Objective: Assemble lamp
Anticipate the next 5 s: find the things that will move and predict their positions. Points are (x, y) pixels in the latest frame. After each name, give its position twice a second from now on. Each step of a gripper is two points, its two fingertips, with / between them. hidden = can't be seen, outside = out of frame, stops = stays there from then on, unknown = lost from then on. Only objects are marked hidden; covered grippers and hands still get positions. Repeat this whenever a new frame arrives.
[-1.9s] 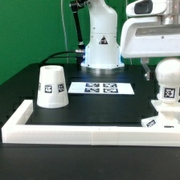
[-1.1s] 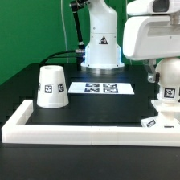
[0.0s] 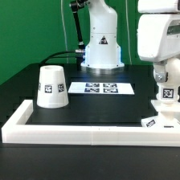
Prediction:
gripper: (163, 81)/(174, 75) (160, 80)/(176, 76) (154, 79)/outside (151, 76)/outside (151, 75)/outside (156, 74)/(177, 80) (165, 74)/(175, 83) (169, 74)/(172, 83) (165, 74)/outside (162, 75)/outside (157, 77)/outside

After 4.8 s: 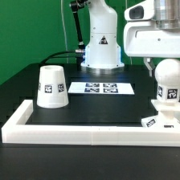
gripper: (159, 76)/outside (154, 79)/outside (154, 81)/outside (156, 82)/(178, 76) (163, 83)/(173, 75) (165, 83)/(170, 76) (160, 82)/(173, 76) (156, 80)/outside (155, 79)/outside (156, 78)/outside (159, 77)/outside

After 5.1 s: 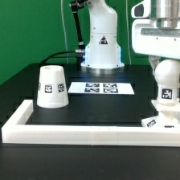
gripper: (160, 77)/outside (166, 76)/(177, 83) (170, 76)/(177, 84) (168, 76)/outside (162, 78)/outside (154, 80)/outside (152, 82)/outside (156, 84)/(178, 79) (166, 85)/(175, 79) (166, 85)/(169, 80) (165, 85)/(170, 80)

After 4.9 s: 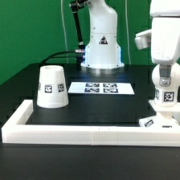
white lamp bulb: (167, 83) (167, 82) (167, 82) (167, 82) (167, 82) (169, 82) stops
gripper: (166, 85)/(169, 80) (160, 84)/(177, 81) (154, 82)/outside (151, 81)/outside (153, 81)/outside (159, 80)/outside (166, 80)/(178, 86) (164, 80)/outside (158, 80)/outside (154, 82)/outside (154, 83)/outside

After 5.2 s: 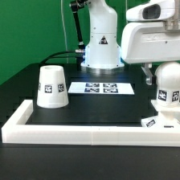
white lamp bulb: (169, 83) (169, 83) (169, 83) (169, 83) (168, 83) (167, 83) (167, 82) (164, 81) (161, 80) (160, 77) (160, 77)
white lamp base: (166, 120) (166, 120) (166, 120) (166, 120) (165, 120) (164, 120) (163, 119) (160, 118) (156, 117) (154, 114) (154, 114)
gripper: (155, 83)/outside (157, 84)/outside (165, 85)/(176, 80) (169, 85)/(169, 79) (168, 85)/(169, 80) (160, 84)/(173, 81) (155, 82)/(178, 81) (151, 79)/(178, 81) (150, 78)/outside (150, 73)/outside (150, 74)/outside

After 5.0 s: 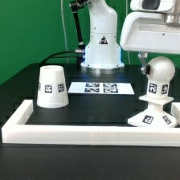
white lamp bulb: (160, 77) (155, 77) stops
gripper: (150, 74)/outside (131, 59)/(162, 59) (94, 49)/(125, 49) (94, 50)/(124, 50) (70, 52)/(98, 52) (58, 54)/(86, 54) (55, 59)/(82, 59) (53, 65)/(79, 64) (52, 72)/(77, 71) (61, 73)/(68, 73) (64, 73)/(66, 72)

